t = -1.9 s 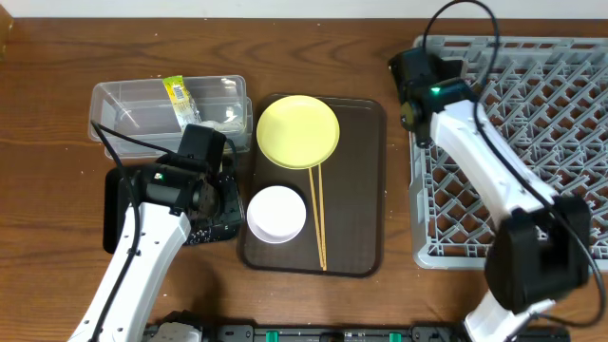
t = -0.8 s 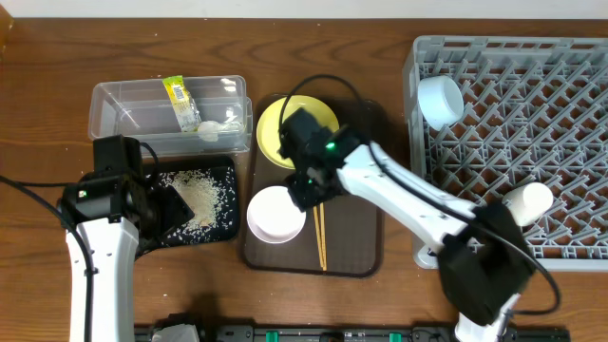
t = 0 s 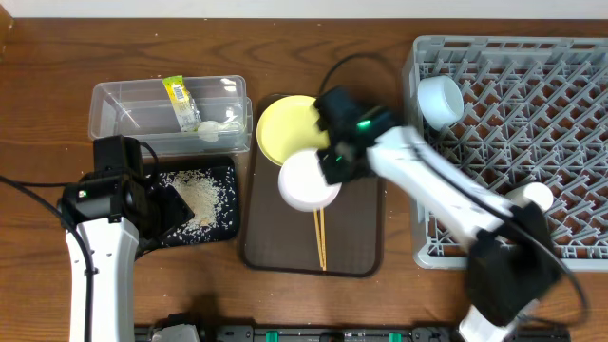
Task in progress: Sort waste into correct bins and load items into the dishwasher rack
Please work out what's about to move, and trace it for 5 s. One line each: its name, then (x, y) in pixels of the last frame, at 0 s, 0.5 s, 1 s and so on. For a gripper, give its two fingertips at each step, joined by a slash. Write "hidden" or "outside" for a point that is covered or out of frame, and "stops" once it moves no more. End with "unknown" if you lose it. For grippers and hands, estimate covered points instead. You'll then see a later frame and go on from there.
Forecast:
pink bowl: (310, 180) (429, 61) (516, 54) (540, 63) (524, 69) (499, 78) hidden (488, 84) (488, 84) (488, 84) hidden
yellow plate: (297, 132) (297, 132) (297, 132) (297, 132) (297, 132) (297, 132) (297, 132) (297, 132) (297, 132) (297, 132) (352, 110)
robot's right gripper: (338, 169)/(338, 169) (481, 61)/(481, 61) (569, 49)/(569, 49) (557, 70)/(557, 70) (539, 72)/(539, 72) (511, 98)/(514, 98) (492, 97)/(517, 100) (377, 83)/(405, 83) (329, 125)/(351, 125) (331, 142)/(339, 143) (343, 131)/(343, 131)

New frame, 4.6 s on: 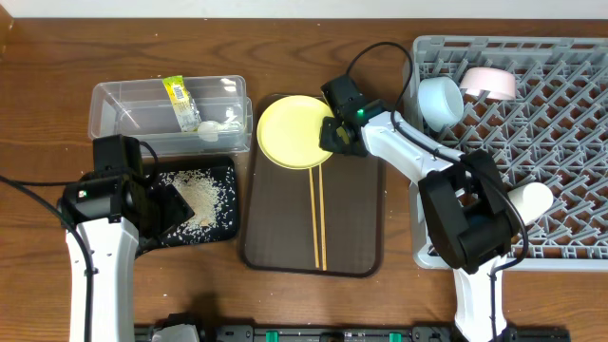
yellow plate: (297, 132) (366, 105) (435, 77) (470, 80) (483, 101) (496, 123) (501, 133) stops
robot's right gripper: (333, 141)/(337, 142) (352, 119)/(352, 119) (469, 63)/(469, 63) (578, 97)/(578, 97) (579, 115)/(579, 115) (562, 114)/(562, 114) (515, 113)/(546, 116) (474, 106)/(516, 108) (367, 166)/(398, 160) (323, 208)/(352, 203) (321, 214)/(349, 211)

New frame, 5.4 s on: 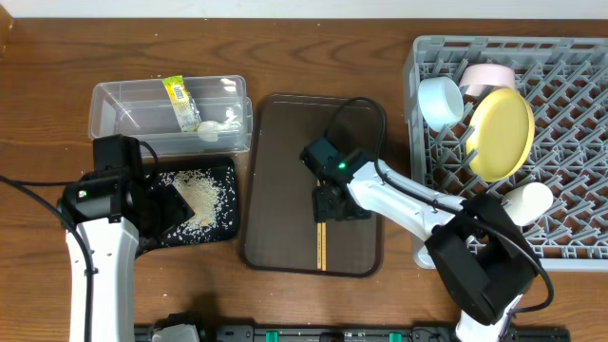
wooden chopstick: (324, 215) (335, 216) (343, 216) (396, 195) (434, 180) (428, 181) hidden hidden hidden hidden hidden
wooden chopstick: (318, 214) (318, 214) (318, 214) (318, 214) (318, 214) (318, 214) (318, 214) (318, 214) (318, 214) (337, 208) (397, 180)
robot's right gripper: (323, 214)/(352, 212) (333, 215)/(349, 214) (342, 215)/(342, 215) (375, 177)/(375, 177) (442, 169)/(442, 169) (430, 169)/(440, 169) (422, 148)/(438, 147) (337, 173)/(356, 168) (313, 215)/(331, 212) (330, 211)/(331, 211) (391, 170)/(391, 170)

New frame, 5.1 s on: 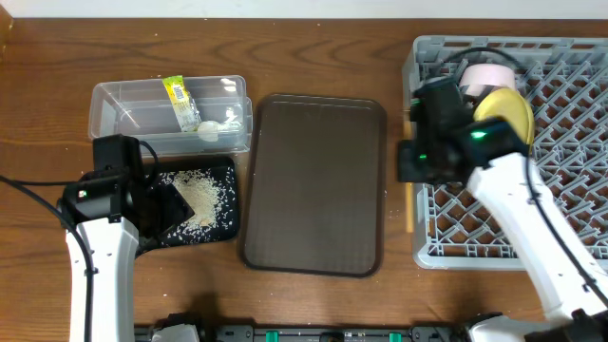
wooden chopstick: (409, 174) (439, 182) (435, 189) stops
robot's left gripper: (146, 237)/(181, 212) (146, 237)/(181, 212) (146, 237)/(181, 212) (152, 230)/(188, 207) (210, 213)/(252, 212) (196, 223)/(240, 224) (168, 227)/(222, 231) stops
robot's right gripper: (409, 168)/(409, 168) (437, 179)/(437, 179) (429, 183)/(442, 183) (428, 174)/(442, 174) (402, 150)/(442, 149) (418, 154)/(468, 154) (440, 200)/(494, 197) (441, 228)/(495, 227) (442, 231)/(495, 231) (446, 207)/(502, 202) (445, 190)/(500, 186)

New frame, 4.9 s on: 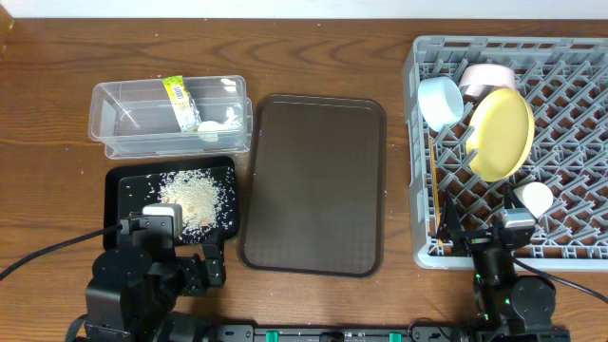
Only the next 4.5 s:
robot's left gripper: (168, 228)/(223, 232) (168, 228)/(223, 232) (168, 228)/(223, 232) (168, 228)/(223, 232) (157, 231)/(212, 230) (158, 212)/(208, 206) (158, 190)/(208, 186) (165, 195)/(215, 193) stops

